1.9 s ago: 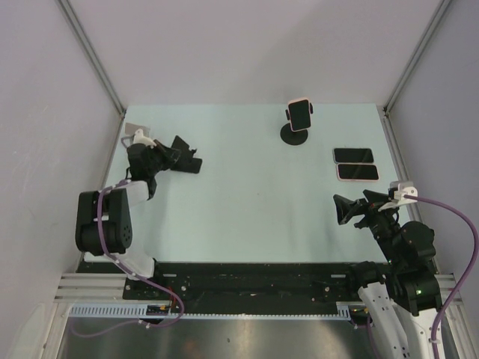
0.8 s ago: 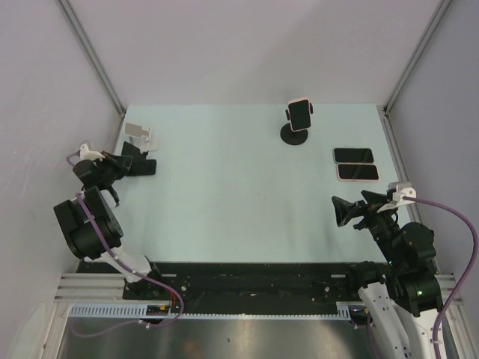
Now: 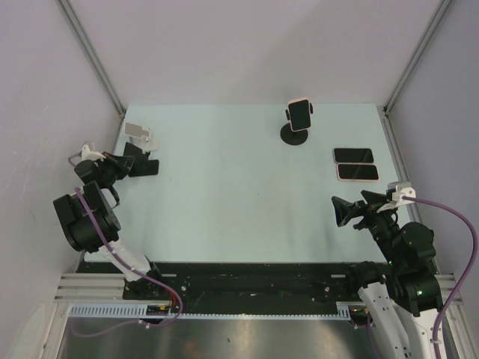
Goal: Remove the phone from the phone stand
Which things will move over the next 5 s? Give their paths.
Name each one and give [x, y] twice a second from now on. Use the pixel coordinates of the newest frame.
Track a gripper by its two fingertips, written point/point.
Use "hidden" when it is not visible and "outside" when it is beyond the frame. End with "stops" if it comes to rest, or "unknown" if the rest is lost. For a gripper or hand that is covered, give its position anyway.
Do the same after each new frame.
phone in pink case: [299, 114] [299, 114] [299, 114] [299, 114] [299, 114] [299, 114] [299, 114] [299, 114] [299, 115] [278, 149] [259, 178]
black round-base phone stand: [296, 126] [296, 126] [296, 126] [296, 126] [296, 126] [296, 126] [296, 126] [296, 126] [296, 126] [275, 160] [258, 188]
robot's left gripper: [133, 157]/[133, 157] [132, 156]/[132, 156] [130, 158]/[134, 154] [123, 165]/[135, 152] [132, 166]/[146, 150] [176, 164]/[200, 165] [185, 172]/[210, 179] [187, 174]/[212, 183] [186, 174]/[211, 183] [187, 174]/[212, 184] [196, 176]/[218, 191]
robot's right gripper: [334, 196]/[362, 190] [333, 196]/[361, 190] [333, 196]/[361, 190] [333, 196]/[360, 190] [326, 190]/[352, 186] [307, 161]/[331, 159] [293, 101]/[319, 95] [283, 101]/[307, 95] [287, 105]/[306, 100] [268, 137]/[287, 126] [246, 183]/[262, 167]

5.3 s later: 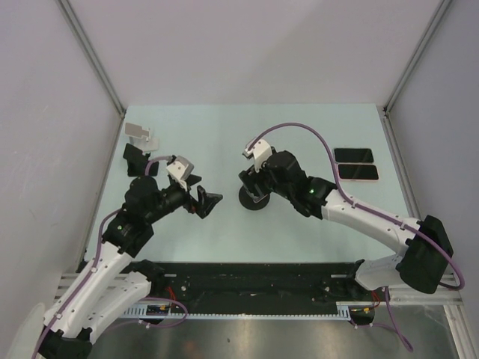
phone in pink case: [256, 184] [259, 183] [260, 183] [260, 183] [260, 183] [260, 183] [261, 183] [261, 182] [258, 182] [254, 181] [250, 174]
black round-base phone stand: [254, 192] [257, 191] [257, 190] [257, 190] [257, 190] [257, 190] [257, 190] [257, 190] [254, 190] [249, 191] [237, 192]
robot's left gripper: [202, 179]/[222, 195] [207, 179]/[225, 196] [218, 185]/[236, 198] [228, 184]/[245, 199] [234, 183]/[250, 201] [242, 179]/[256, 196] [246, 181]/[255, 194] [249, 185]/[253, 189] [245, 187]/[249, 191] [243, 188]/[247, 191] [237, 184]/[248, 192]
robot's right gripper: [245, 183]/[262, 168] [249, 175]/[273, 159] [259, 183]/[284, 169] [258, 186]/[282, 171] [259, 182]/[285, 168] [257, 176]/[283, 164] [253, 178]/[279, 167] [249, 178]/[275, 171] [244, 174]/[271, 172] [239, 174]/[261, 173] [250, 172]/[251, 171]

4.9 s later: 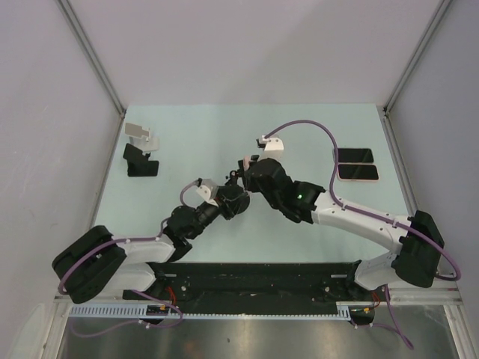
phone in pink case: [250, 174] [248, 177] [246, 185] [245, 190] [245, 189] [245, 189] [246, 188] [248, 187] [249, 187] [250, 185] [254, 180]
black round-base phone stand: [237, 191] [235, 194] [236, 202] [235, 207] [235, 206] [235, 206] [236, 206] [239, 206] [240, 206] stops
robot's left gripper: [239, 185]/[247, 192] [221, 179]/[242, 195] [223, 182]/[242, 198] [238, 190]/[241, 193] [237, 189]/[242, 193] [237, 189]/[241, 193] [236, 189]/[241, 194] [237, 187]/[243, 191] [238, 188]/[243, 191] [238, 188]/[243, 191] [243, 187]/[248, 191]
robot's right gripper: [248, 172]/[250, 172] [250, 174]/[250, 174] [249, 182]/[250, 182] [246, 184]/[247, 184] [234, 184]/[244, 177] [237, 179]/[241, 176] [240, 180]/[242, 179] [247, 183]/[249, 182] [251, 182]/[254, 181] [254, 178]/[256, 178] [255, 173]/[257, 173]

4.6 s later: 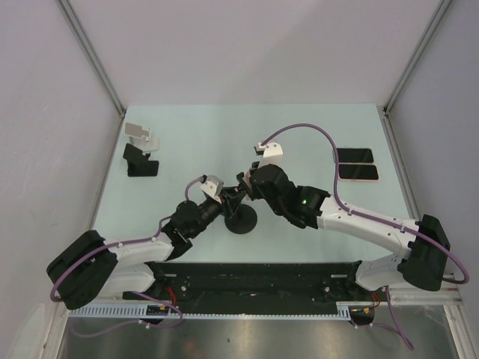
phone in pink case: [251, 184] [255, 178] [278, 163] [302, 169] [323, 182] [330, 185] [331, 185] [332, 185] stops
black round-base phone stand: [241, 206] [242, 204] [243, 204] [244, 202] [244, 201] [244, 201] [244, 201] [239, 199] [231, 197] stops
robot's left gripper: [238, 187]/[243, 191] [245, 188]/[250, 192] [245, 188]/[250, 192] [235, 183]/[248, 192] [219, 175]/[243, 179] [226, 174]/[250, 176] [239, 174]/[254, 176] [233, 170]/[237, 171] [213, 166]/[217, 167] [230, 170]/[234, 172] [226, 167]/[243, 175]
robot's right gripper: [254, 177]/[256, 176] [256, 168]/[258, 167] [268, 151]/[270, 150] [304, 167]/[306, 166] [326, 179]/[328, 178] [332, 182]/[335, 181] [333, 181]/[336, 181] [336, 181]/[338, 181] stops

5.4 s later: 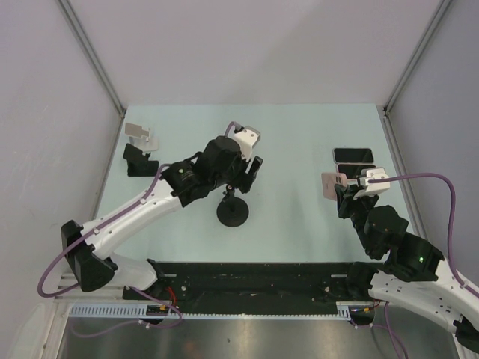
black round-base phone stand: [233, 200] [233, 200] hidden [234, 199] [235, 197] [209, 189] [167, 183] [145, 180] [138, 177] stops
robot's left gripper: [234, 164]/[254, 176] [234, 185]/[259, 189] [239, 194]/[253, 193] [237, 192]/[253, 190] [239, 187]/[247, 186] [217, 177]/[224, 176] [166, 173]/[174, 173] [142, 170]/[149, 170] [137, 166]/[144, 166] [118, 166]/[144, 161] [158, 150]/[187, 156]
robot's right gripper: [338, 184]/[341, 184] [338, 184]/[340, 184] [338, 185]/[341, 184] [339, 185]/[342, 185] [340, 185]/[342, 184] [339, 185]/[341, 185] [338, 186]/[341, 185] [339, 187]/[341, 186] [338, 187]/[341, 186] [337, 187]/[340, 186] [328, 187]/[330, 186]

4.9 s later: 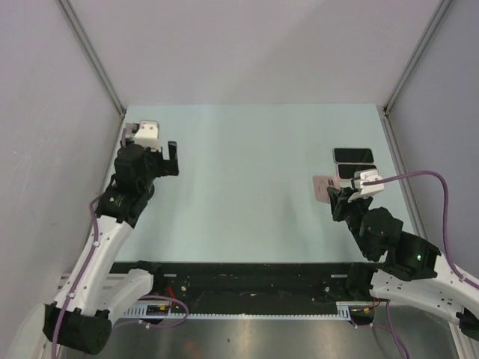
phone in pink case: [328, 190] [318, 190] [306, 194] [299, 193] [292, 194] [289, 199] [279, 189] [279, 199] [278, 201] [297, 189] [318, 177]
robot's left gripper: [144, 152]/[174, 154] [228, 166]/[252, 184] [279, 193]/[296, 219] [283, 193]/[298, 211] [284, 200]/[286, 202] [284, 203]/[285, 204] [275, 196]/[276, 197] [275, 207]/[276, 208] [272, 204]/[274, 209] [233, 175]/[251, 191] [151, 172]/[179, 178]
robot's right gripper: [330, 187]/[333, 186] [321, 184]/[323, 184] [313, 187]/[315, 188] [304, 188]/[305, 188] [300, 188]/[302, 189] [295, 179]/[312, 183] [297, 187]/[315, 178] [283, 198]/[290, 188] [282, 198]/[282, 197] [293, 186]/[294, 185] [344, 180]/[345, 181]

